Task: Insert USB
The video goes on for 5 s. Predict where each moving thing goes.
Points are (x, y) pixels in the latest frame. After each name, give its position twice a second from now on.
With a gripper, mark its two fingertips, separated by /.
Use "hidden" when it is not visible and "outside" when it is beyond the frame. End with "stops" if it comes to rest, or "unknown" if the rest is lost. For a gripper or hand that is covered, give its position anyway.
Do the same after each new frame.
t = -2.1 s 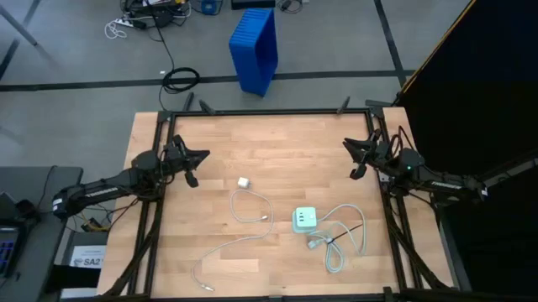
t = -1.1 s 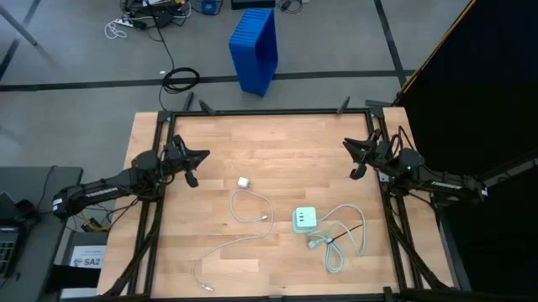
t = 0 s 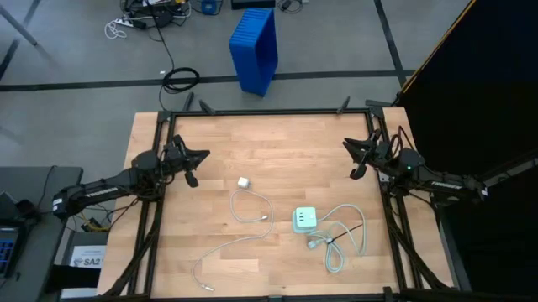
robot's left gripper: (210, 153)/(210, 153) (210, 153)/(210, 153) (210, 153)/(210, 153) (210, 153)/(210, 153) (205, 146)/(205, 146) (203, 168)/(203, 168) (221, 158)/(221, 158) (254, 158)/(254, 158) (258, 168)/(258, 168) (260, 167)/(260, 167) (263, 162)/(263, 162)

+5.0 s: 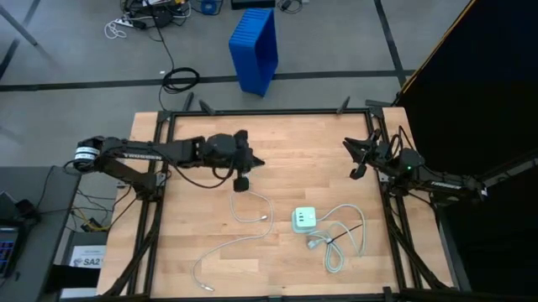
white USB cable: (240, 232) (240, 232) (240, 232) (240, 232) (240, 232) (240, 232) (240, 232) (241, 232) (243, 228) (251, 220) (265, 204)
robot's left gripper: (263, 162)/(263, 162) (240, 213)/(240, 213) (211, 243)/(210, 244) (210, 265)/(204, 279) (203, 268)/(198, 281) (204, 285)/(199, 299) (209, 280)/(204, 294) (208, 283)/(204, 296) (211, 285)/(210, 286) (230, 251)/(230, 251) (245, 232)/(245, 232)
robot's right gripper: (344, 141)/(345, 139) (345, 140)/(345, 139) (345, 140)/(346, 138) (345, 140)/(346, 138) (345, 140)/(346, 138) (345, 140)/(346, 138) (346, 140)/(346, 138) (346, 139)/(347, 138) (346, 139)/(347, 138) (346, 139)/(347, 138) (355, 133)/(356, 132)

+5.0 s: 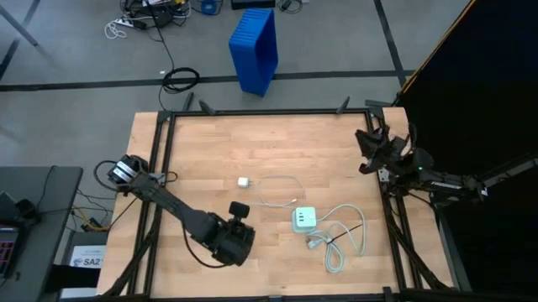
white USB cable: (266, 203) (259, 199) (255, 197) (257, 194) (260, 192) (261, 191) (262, 191) (262, 191) (262, 190) (260, 187) (260, 185)
robot's left gripper: (245, 231)/(245, 231) (227, 224)/(227, 224) (224, 223)/(224, 223) (229, 220)/(229, 220) (245, 212)/(245, 212) (250, 214)/(250, 214) (251, 214)/(251, 214) (251, 215)/(251, 215) (251, 215)/(251, 215) (236, 206)/(237, 211) (228, 220)/(229, 225)
robot's right gripper: (357, 132)/(358, 131) (346, 143)/(346, 142) (295, 157)/(295, 156) (258, 182)/(258, 180) (255, 209)/(255, 201) (251, 216)/(251, 205) (253, 214)/(253, 211) (252, 216)/(252, 212) (252, 214)/(252, 213) (250, 204)/(250, 204) (246, 198)/(246, 198)

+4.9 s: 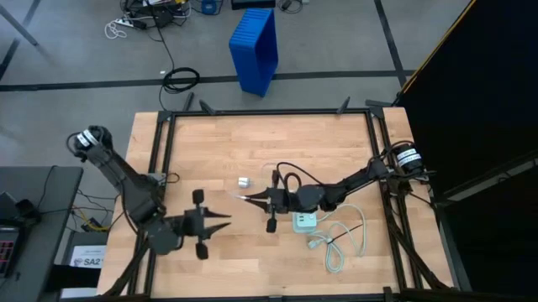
robot's left gripper: (230, 216)/(231, 221) (233, 203)/(233, 207) (257, 196)/(258, 201) (258, 194)/(259, 199) (260, 198)/(260, 203) (266, 199)/(266, 204) (263, 210)/(263, 217) (265, 197)/(265, 205) (265, 202)/(264, 210) (265, 202)/(265, 206) (265, 204)/(265, 205)
robot's right gripper: (245, 198)/(245, 198) (262, 193)/(262, 193) (263, 195)/(263, 195) (263, 199)/(263, 199) (263, 198)/(263, 198) (262, 197)/(262, 197) (264, 201)/(264, 201) (264, 204)/(264, 204) stops

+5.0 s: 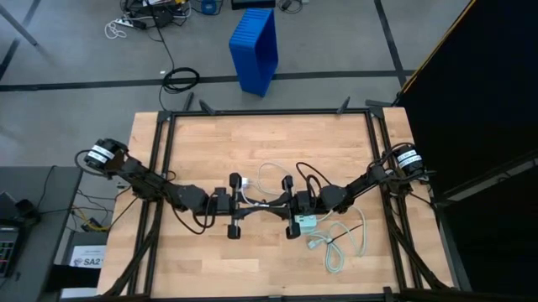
white USB cable: (262, 185) (256, 185) (249, 187) (246, 187) (246, 187) (246, 188) (246, 190) (246, 191) (248, 192) (251, 194) (253, 194)
white USB charger: (244, 182) (244, 182) (244, 182) (244, 182) (244, 182) (248, 186) (260, 197) (272, 208) (272, 213) (270, 218) (269, 221)
robot's left gripper: (265, 204)/(265, 205) (253, 202)/(253, 202) (235, 197)/(235, 197) (224, 200)/(224, 200) (224, 201)/(224, 201) (225, 201)/(225, 201) (224, 201)/(224, 201) (235, 213)/(235, 213) (251, 223)/(251, 223) (253, 230)/(253, 230) (259, 226)/(259, 226)
robot's right gripper: (263, 206)/(263, 206) (262, 206)/(262, 204) (248, 191)/(250, 183) (249, 180)/(252, 170) (242, 188)/(244, 176) (243, 188)/(243, 181) (249, 184)/(249, 179) (271, 210)/(268, 206) (273, 228)/(269, 223) stops

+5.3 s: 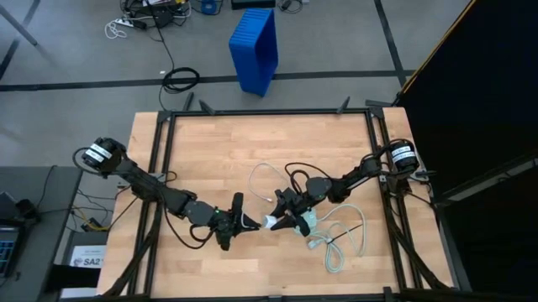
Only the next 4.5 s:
white USB charger: (270, 221) (269, 224) (268, 223) (267, 221) (266, 216) (265, 212) stops
robot's left gripper: (259, 227)/(259, 227) (262, 226)/(262, 226) (261, 225)/(261, 225) (260, 219)/(260, 219) (261, 217)/(261, 217) (260, 211)/(259, 215) (256, 210)/(256, 218) (249, 206)/(249, 214) (253, 206)/(252, 213) (253, 213)/(253, 213)
robot's right gripper: (270, 228)/(267, 223) (270, 230)/(267, 225) (266, 226)/(264, 221) (263, 218)/(262, 214) stops

